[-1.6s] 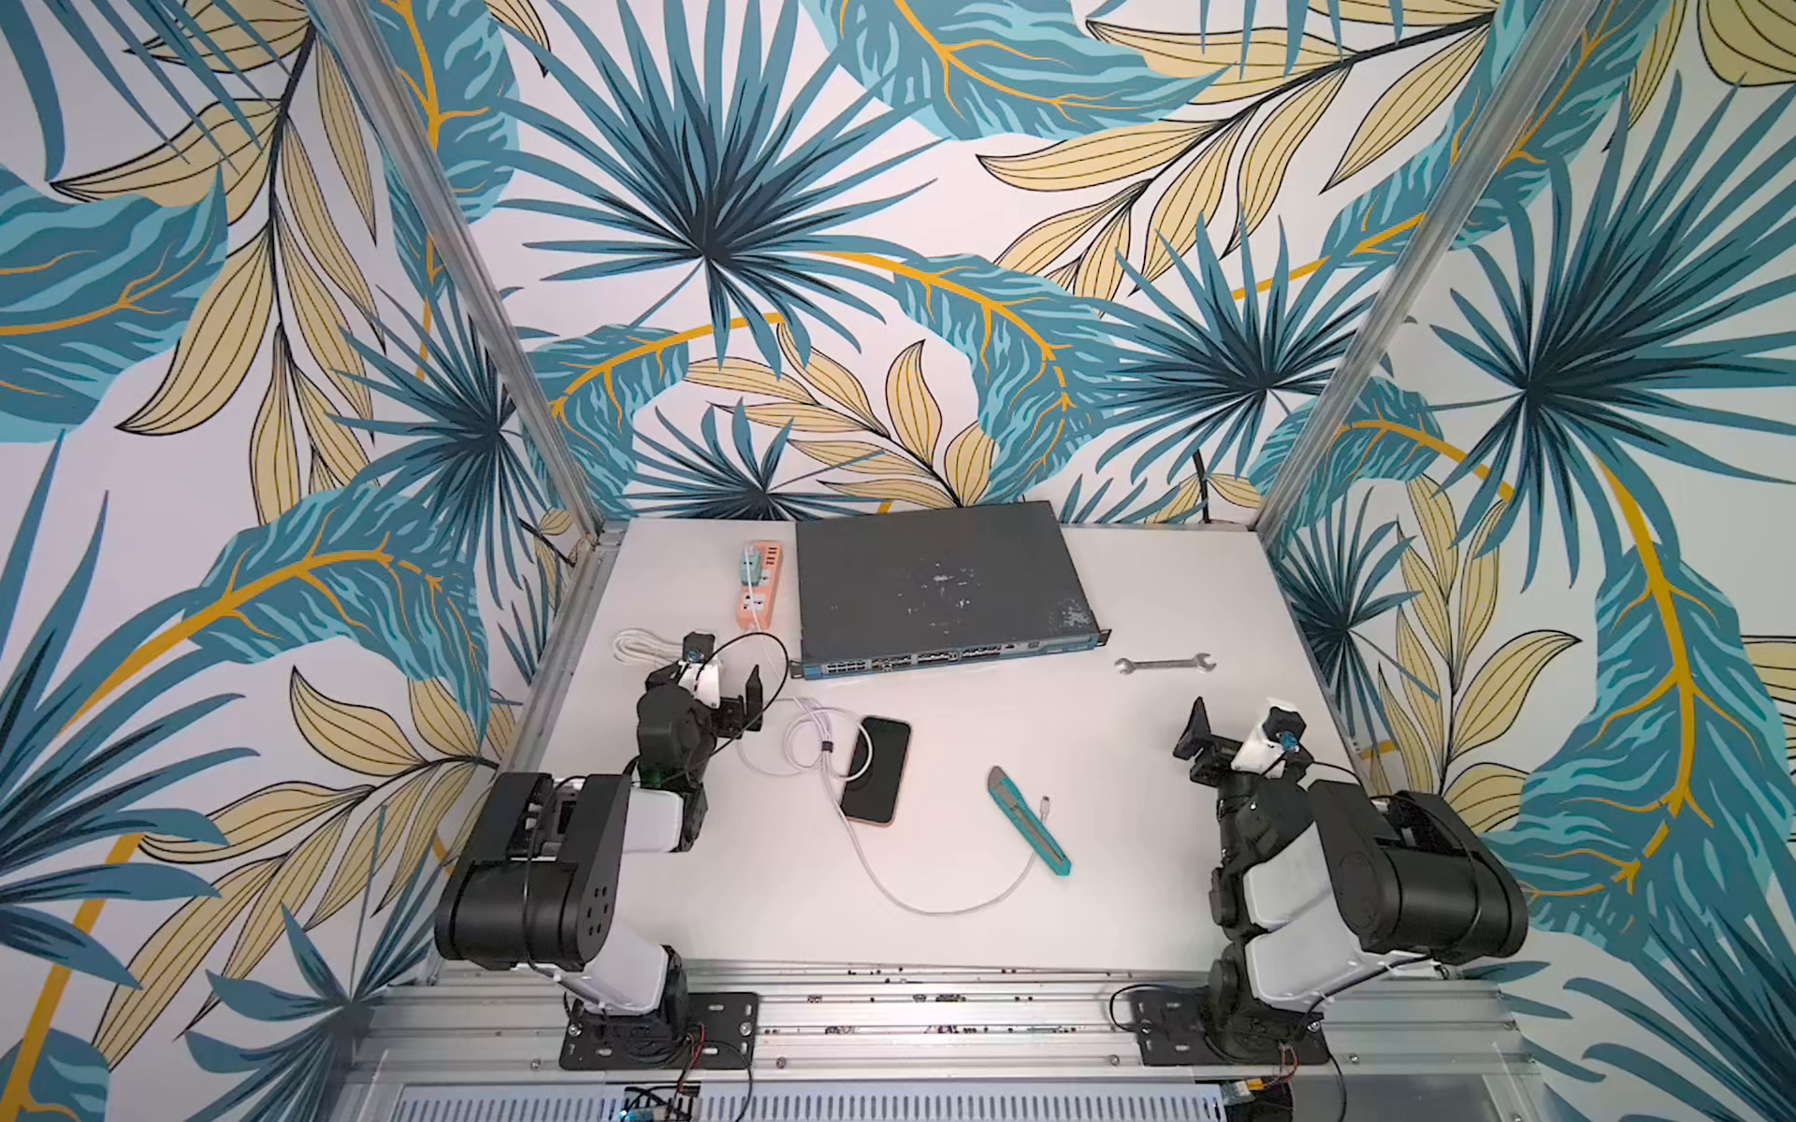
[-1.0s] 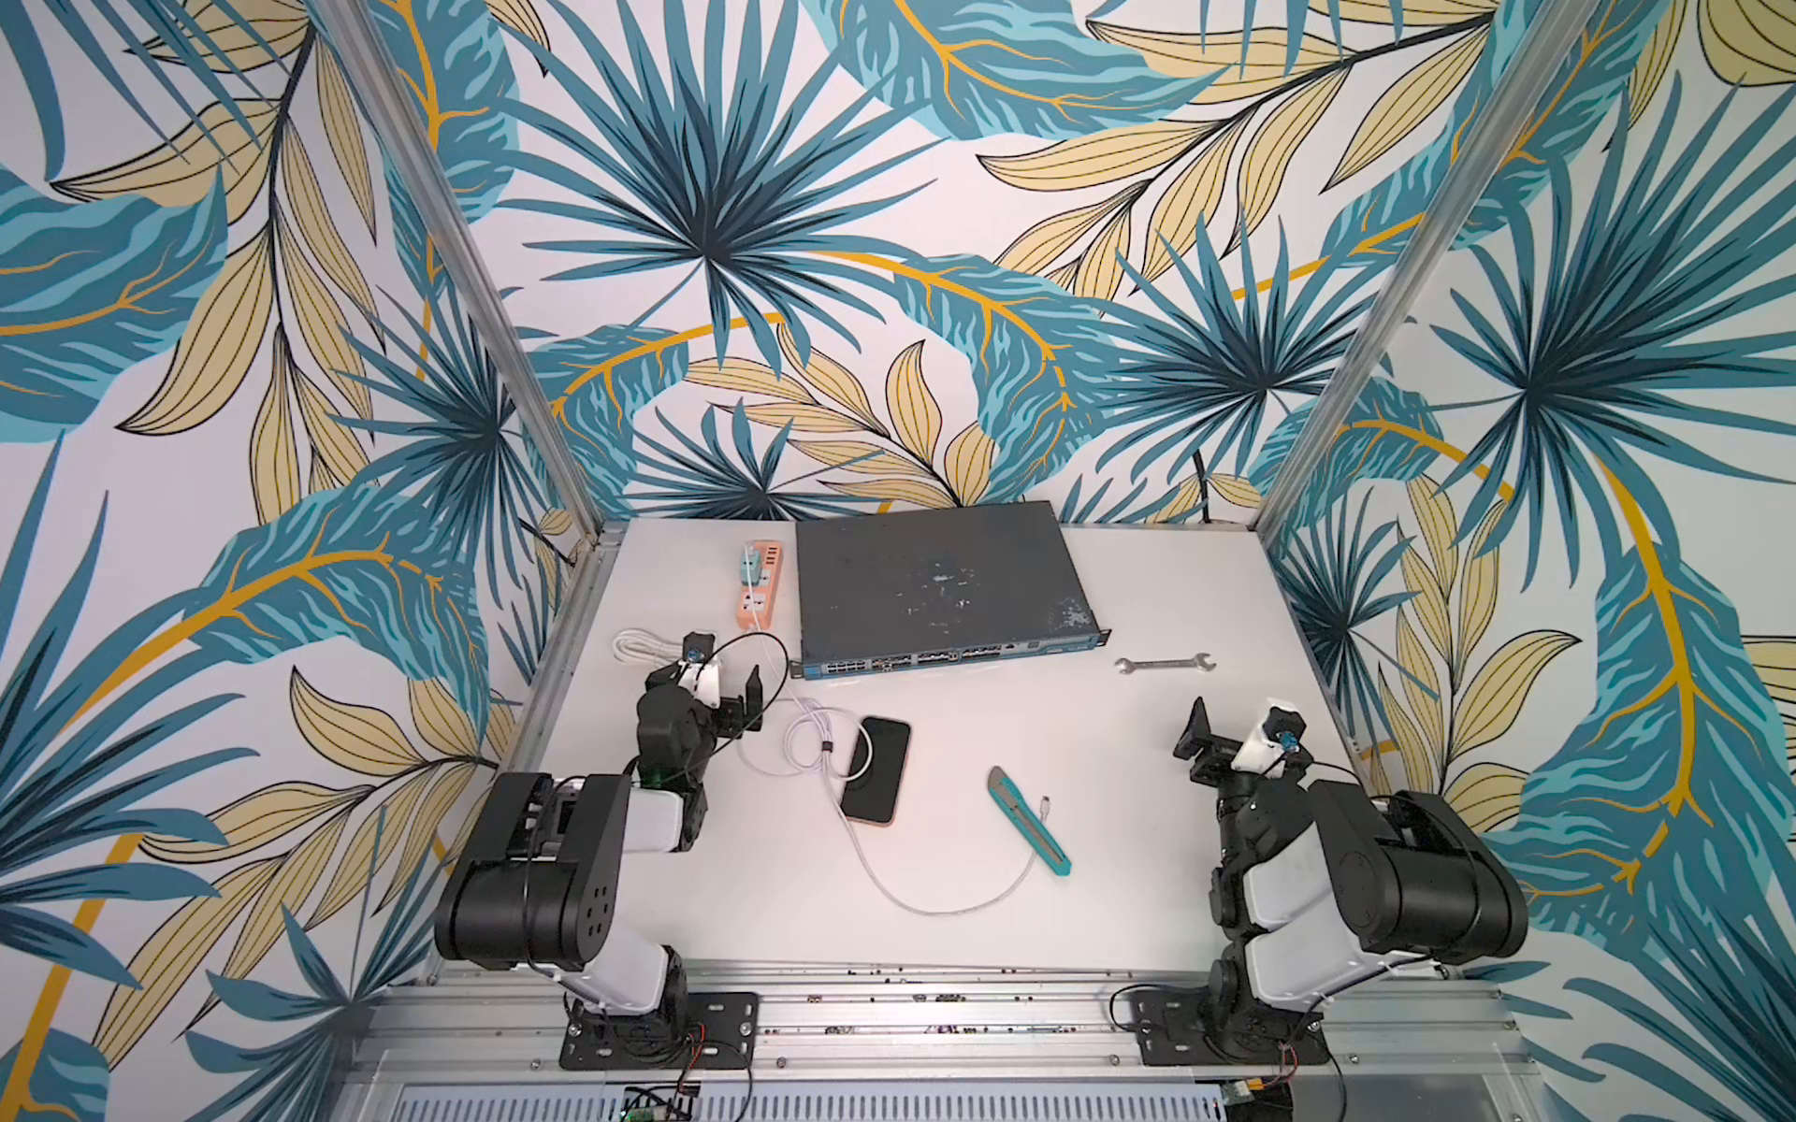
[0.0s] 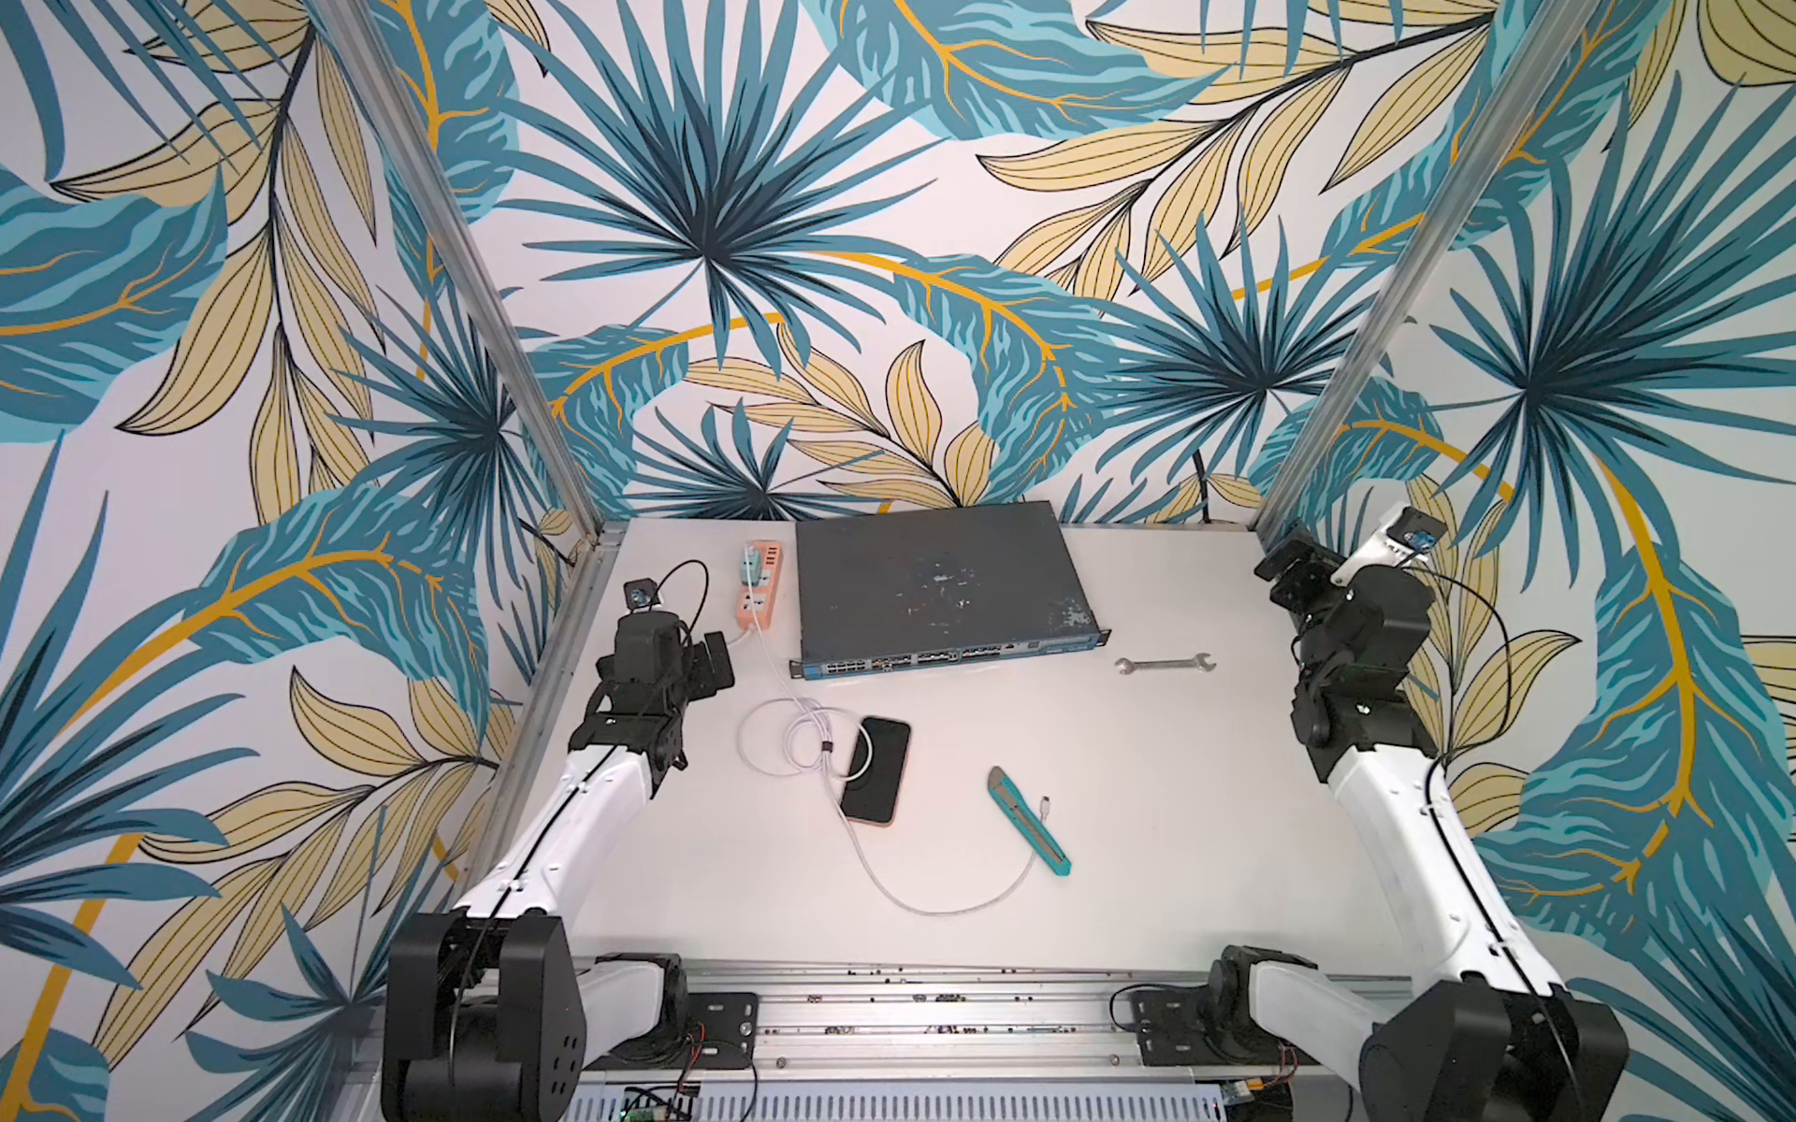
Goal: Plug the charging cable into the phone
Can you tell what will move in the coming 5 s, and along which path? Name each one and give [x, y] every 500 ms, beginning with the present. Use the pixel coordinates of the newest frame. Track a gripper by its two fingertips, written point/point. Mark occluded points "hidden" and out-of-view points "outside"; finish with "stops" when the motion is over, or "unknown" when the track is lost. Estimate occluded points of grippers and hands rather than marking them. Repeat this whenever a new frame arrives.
teal utility knife: [1027, 819] [1027, 819] [1027, 819] [1027, 819] [1027, 819] [1027, 819] [1027, 819] [1027, 819] [1030, 817] [1034, 805] [1024, 760]
robot's left gripper: [636, 659]/[711, 641] [680, 681]/[752, 662] [775, 699]/[843, 690] [802, 736]/[871, 732] [794, 761]/[862, 757] [795, 762]/[863, 757] [792, 771]/[861, 765] [790, 778]/[858, 773] [788, 783]/[858, 777] [789, 788]/[857, 782] [805, 781]/[870, 773]
robot's right gripper: [1297, 525]/[1377, 565] [1200, 535]/[1262, 562] [1112, 625]/[1173, 637] [1050, 694]/[1111, 691] [1013, 771]/[1074, 754] [995, 804]/[1050, 779] [992, 817]/[1038, 791] [997, 815]/[1033, 793] [1004, 810]/[1027, 795] [1004, 801]/[1024, 787] [994, 738]/[1016, 726]

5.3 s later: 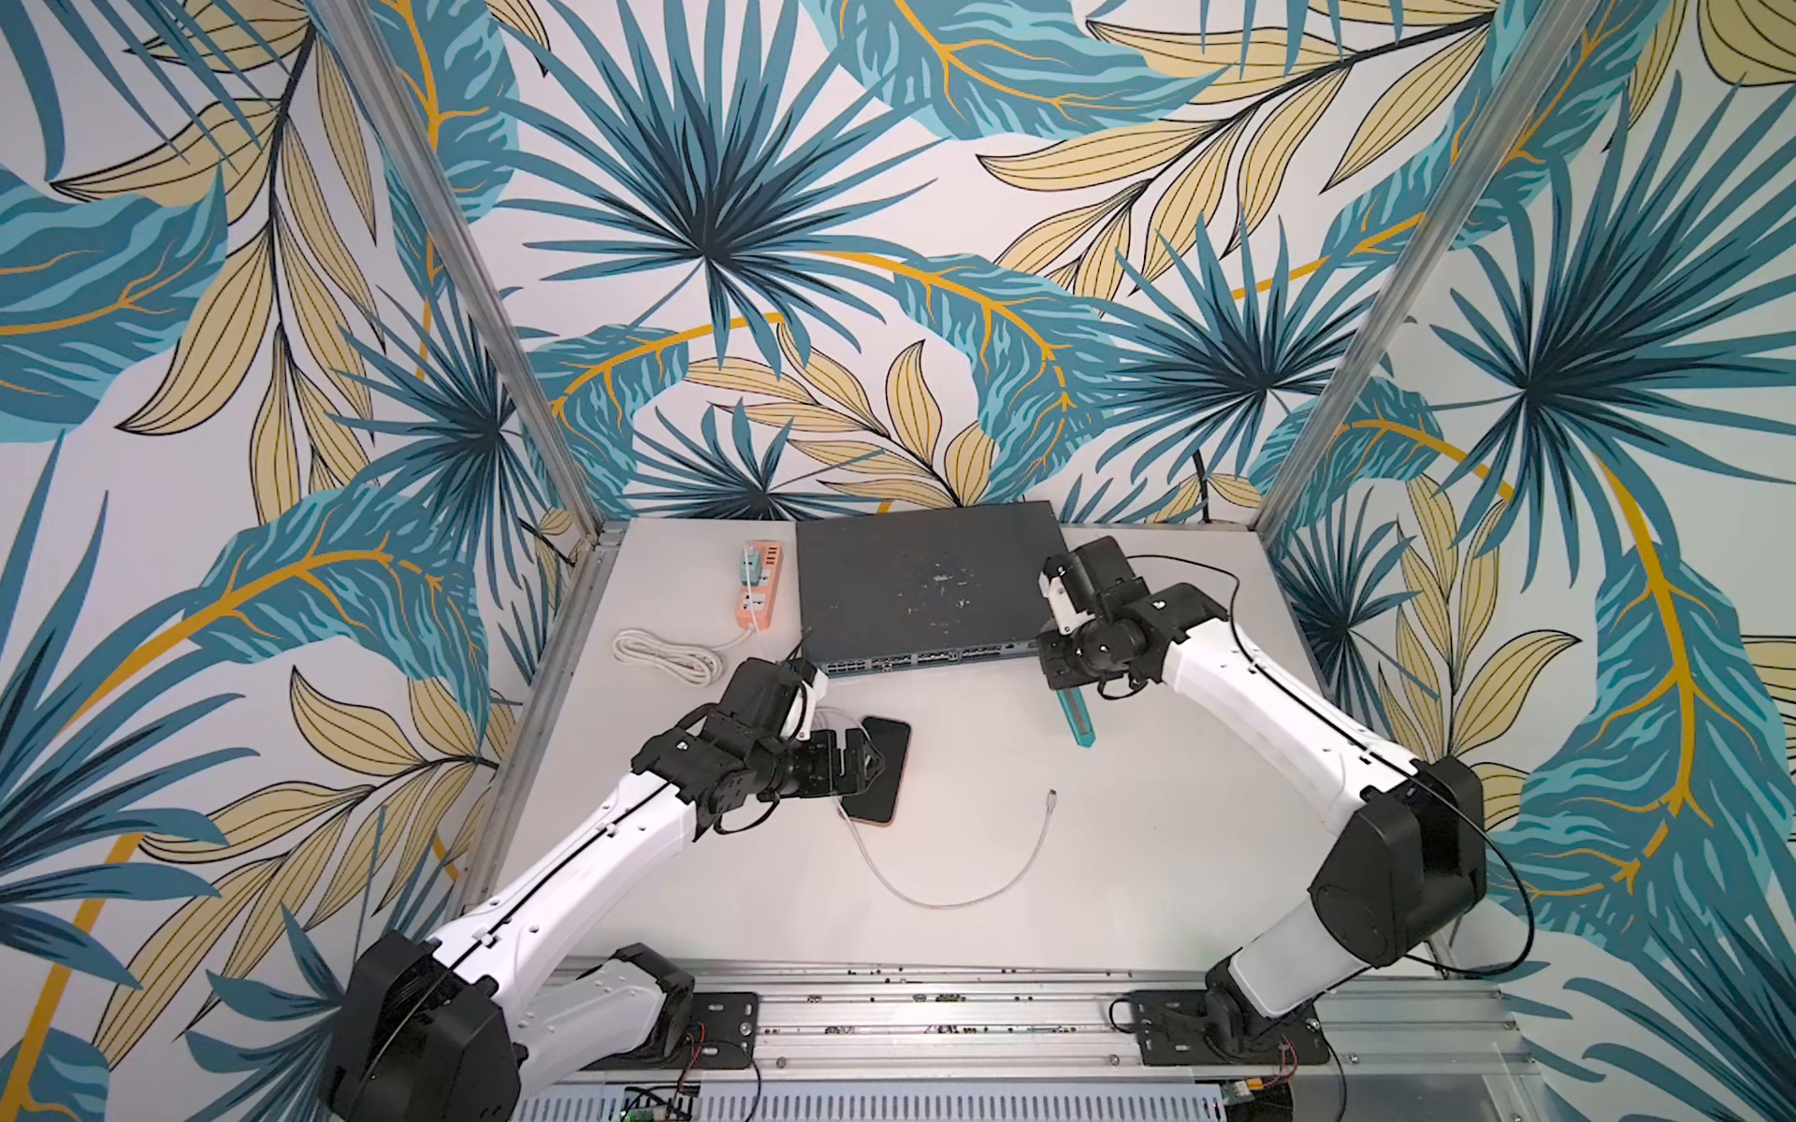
teal utility knife: [1072, 698] [1151, 673] [1229, 715] [1231, 735] [1229, 750] stops
robot's right gripper: [1046, 666]/[1070, 660] [1137, 635]/[1163, 640] [1224, 686]/[1247, 701] [1237, 716]/[1259, 732] [1224, 734]/[1247, 751] [1219, 713]/[1279, 758] [1224, 690]/[1281, 739] [1149, 705]/[1214, 742] [1087, 743]/[1143, 766] [1049, 796]/[1094, 811] [1035, 822]/[1073, 834]

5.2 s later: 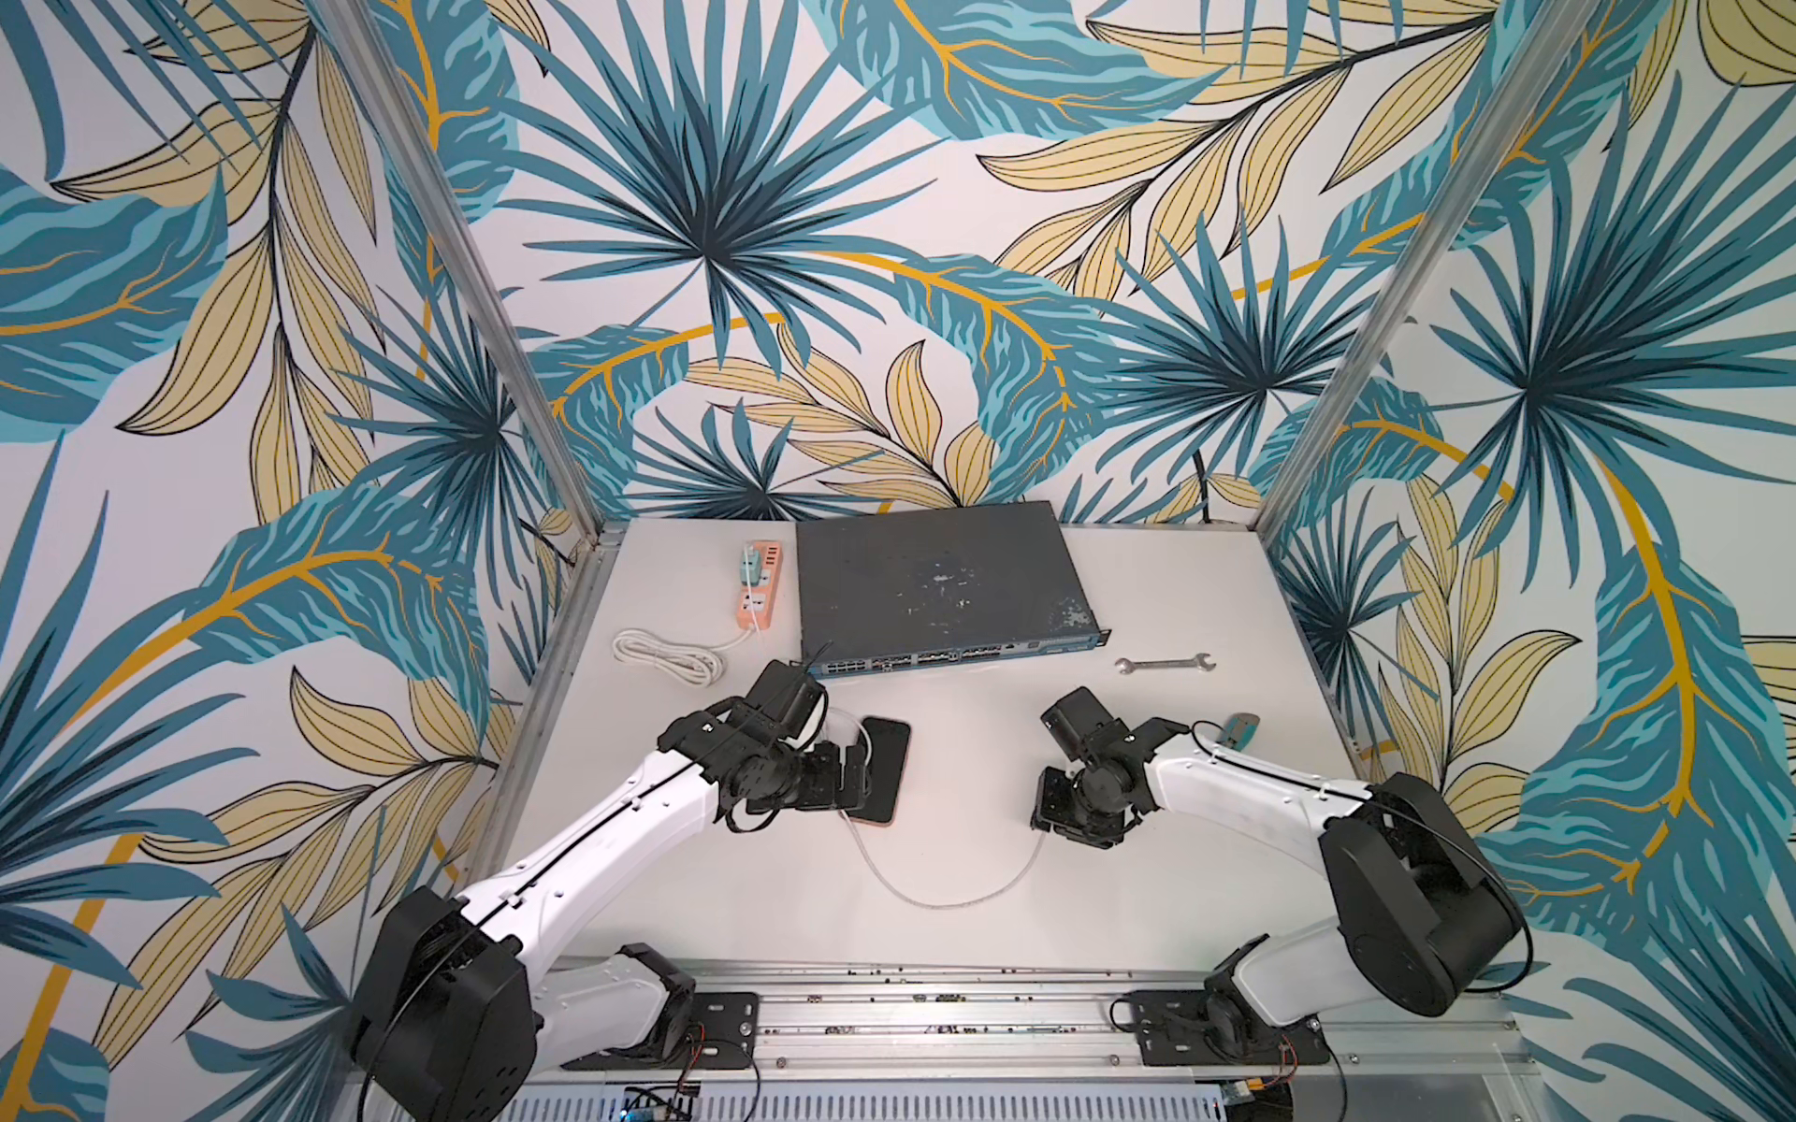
white charging cable: [870, 805] [870, 804] [868, 800] [858, 786] [850, 775] stops
robot's left gripper: [798, 793]/[869, 788] [798, 792]/[869, 789] [799, 791]/[870, 789] [840, 764]/[903, 750] [881, 724]/[928, 707] [899, 710]/[936, 698] [915, 700]/[941, 691] stops
robot's right gripper: [1033, 823]/[1069, 835] [1026, 820]/[1051, 826] [1038, 816]/[1040, 817] [988, 726]/[990, 726] [950, 699]/[952, 698] [939, 710]/[941, 710] [934, 721]/[936, 720] [933, 729]/[935, 728] [925, 735]/[927, 734] [921, 734]/[938, 726] [913, 719]/[927, 712]

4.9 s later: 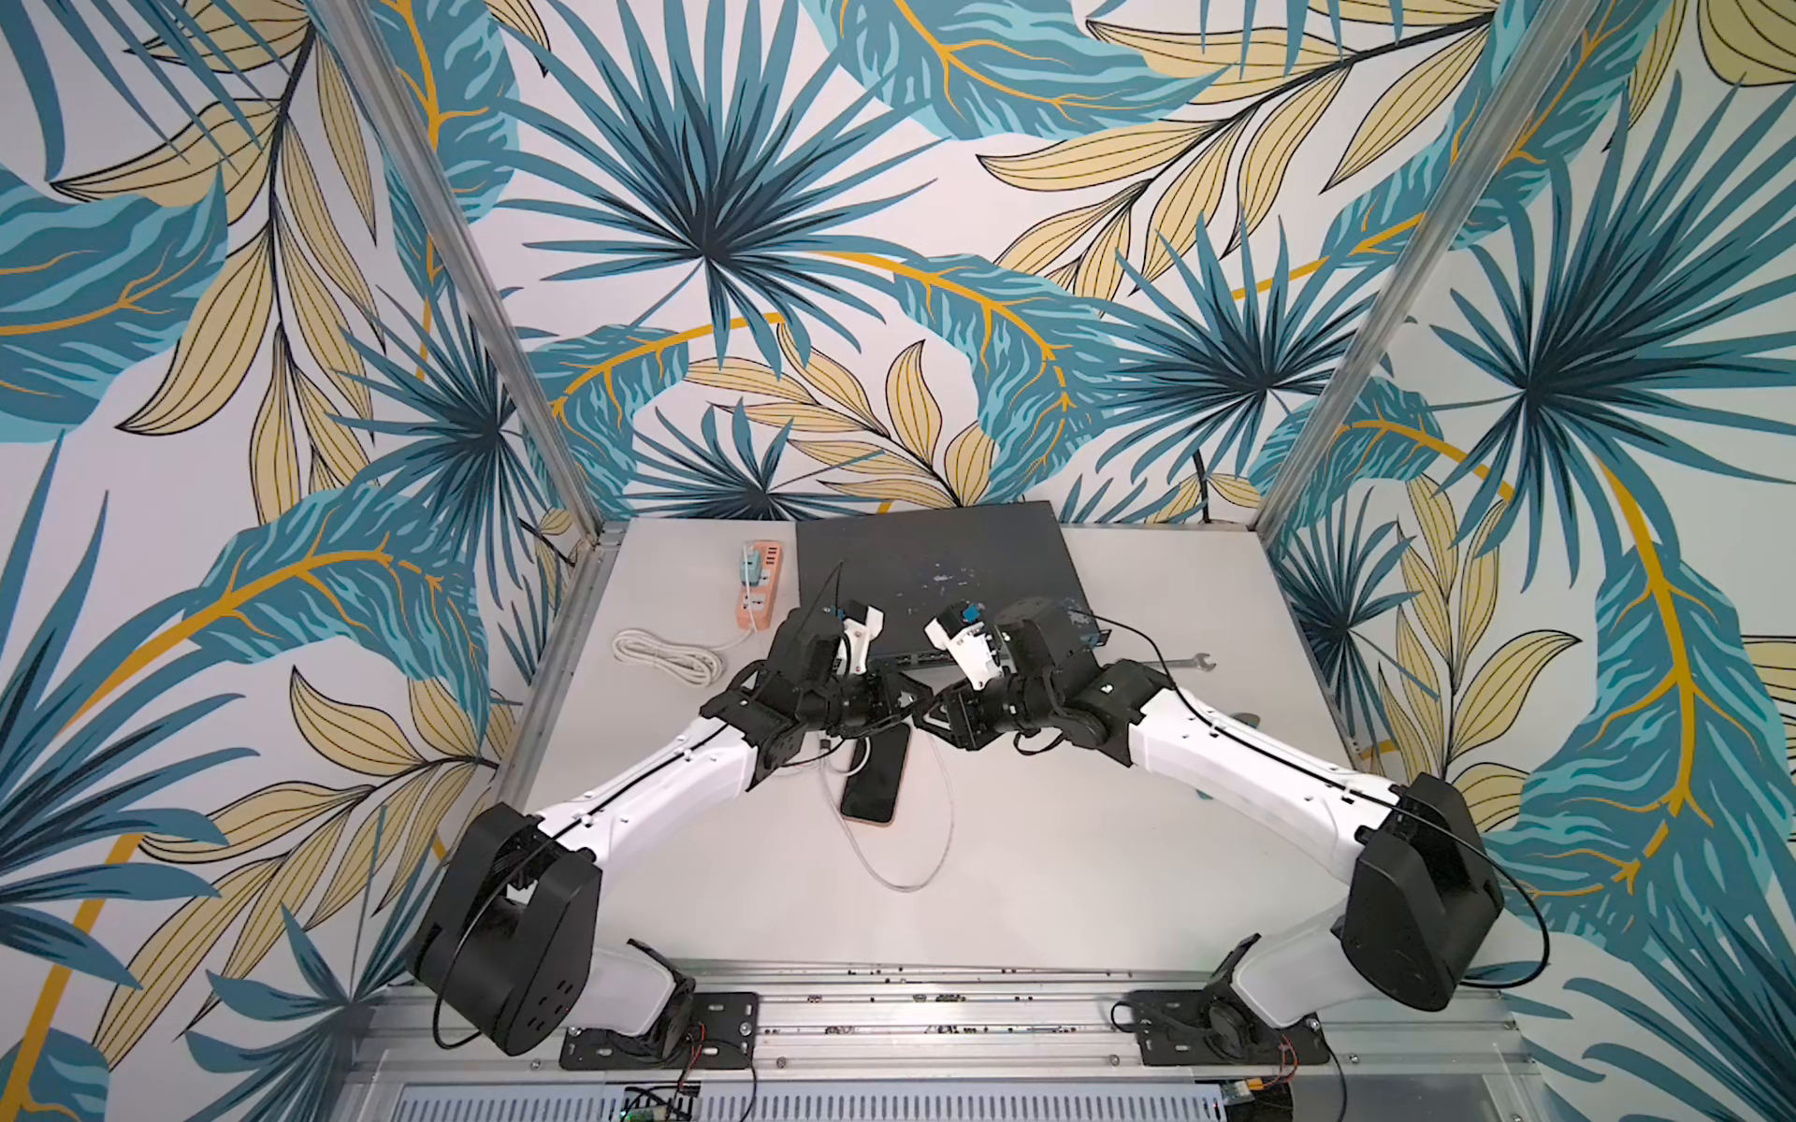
robot's left gripper: [927, 694]/[930, 692] [927, 692]/[930, 690] [924, 691]/[926, 690] [899, 702]/[933, 686] [822, 715]/[892, 709] [872, 761]/[940, 776] [877, 758]/[944, 772] [845, 749]/[913, 759] [846, 753]/[913, 763] [847, 745]/[912, 757] [860, 742]/[919, 756]
robot's right gripper: [914, 719]/[930, 711] [913, 717]/[924, 711] [914, 718]/[918, 715] [923, 713]/[927, 711] [997, 711]/[1001, 709] [1004, 728]/[1008, 727] [1007, 730]/[1011, 729] stops

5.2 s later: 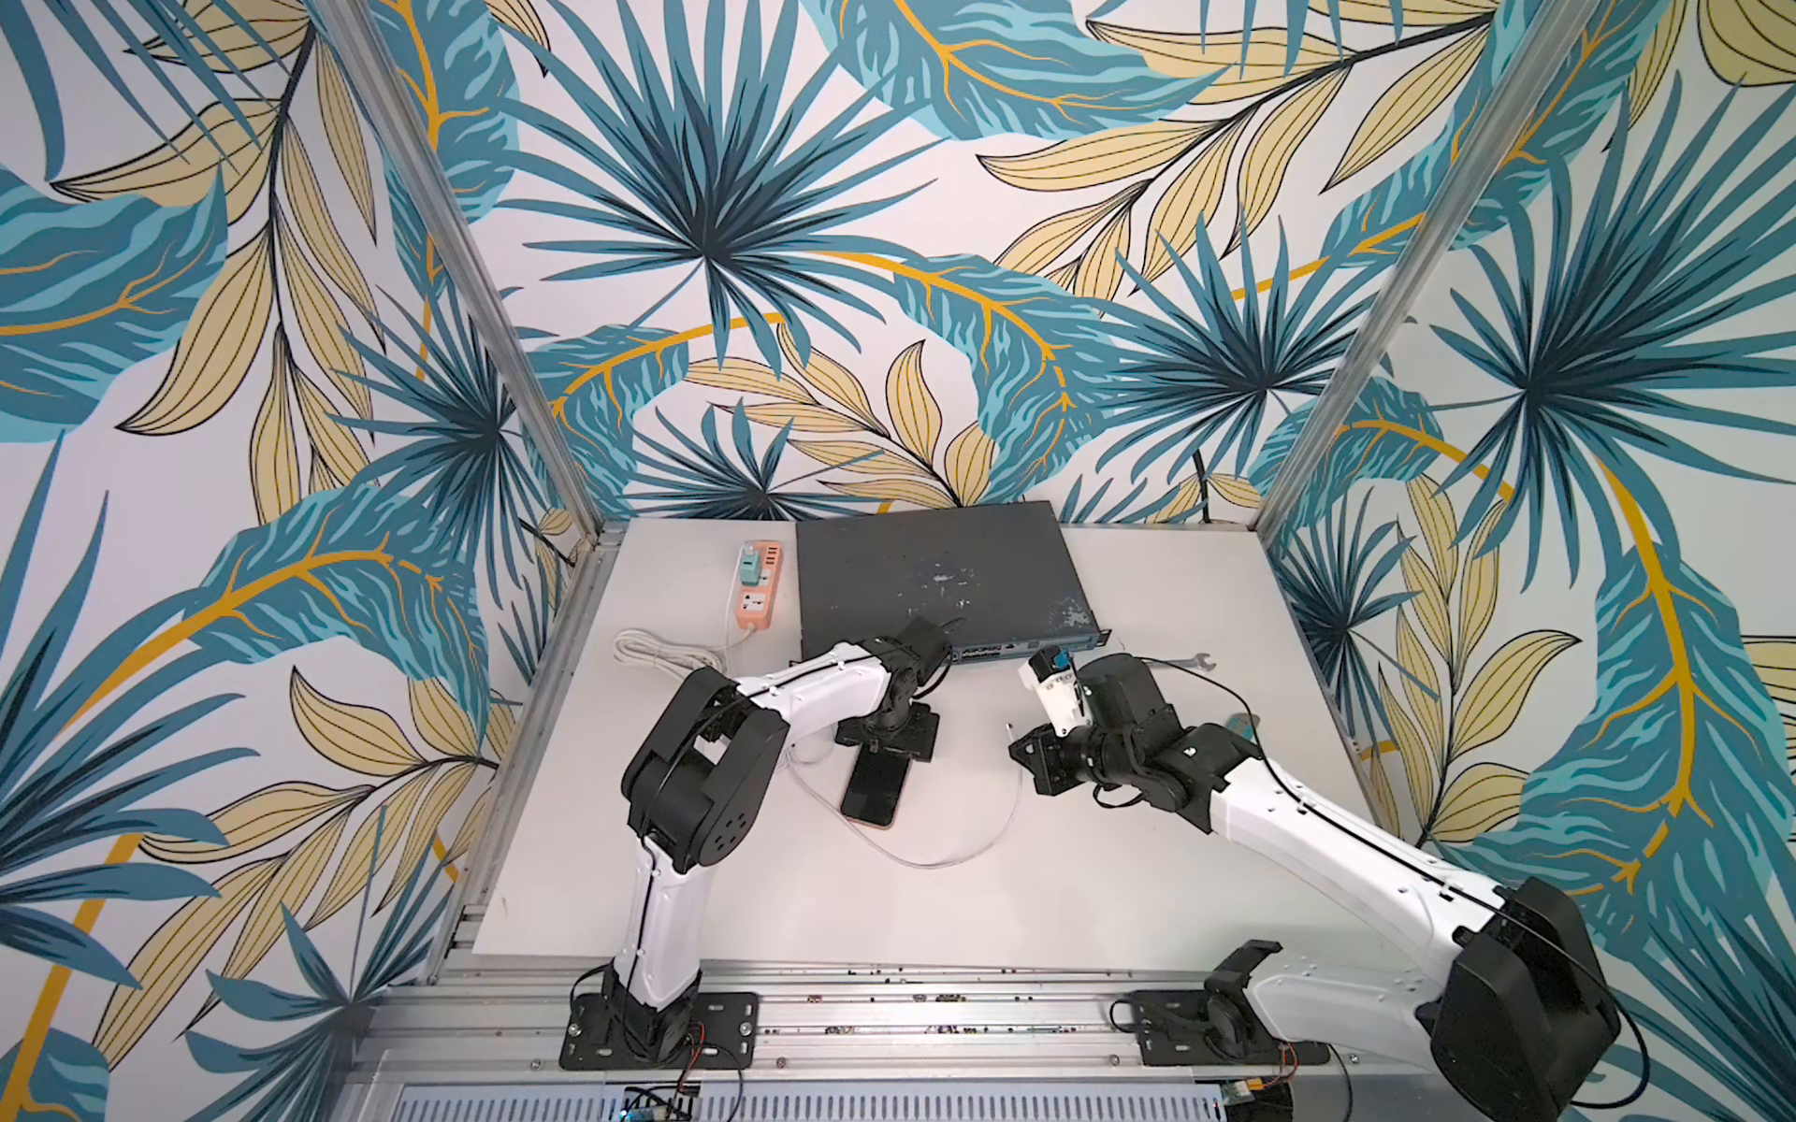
black smartphone: [878, 774] [878, 774] [877, 775] [871, 773] [876, 744] [862, 736] [824, 738] [792, 738] [777, 735] stops
white charging cable: [856, 783] [856, 783] [856, 782] [854, 777] [850, 766] [852, 762] [848, 762] [837, 769] [825, 778] stops
robot's left gripper: [863, 742]/[918, 754] [858, 743]/[919, 755] [862, 747]/[912, 760] [847, 752]/[898, 758] [853, 725]/[905, 718] [840, 704]/[889, 680] [778, 744]/[818, 702] [752, 754]/[784, 705] [735, 751]/[765, 702] stops
robot's right gripper: [1011, 751]/[1015, 750] [1012, 751]/[1017, 749] [1013, 750]/[1017, 749] [1020, 737]/[1024, 736] [1011, 715]/[1015, 713] [1011, 708]/[1015, 705] [1007, 714]/[1010, 710] [942, 713]/[944, 709] [892, 726]/[894, 721] [869, 752]/[871, 747] [863, 766]/[865, 761]

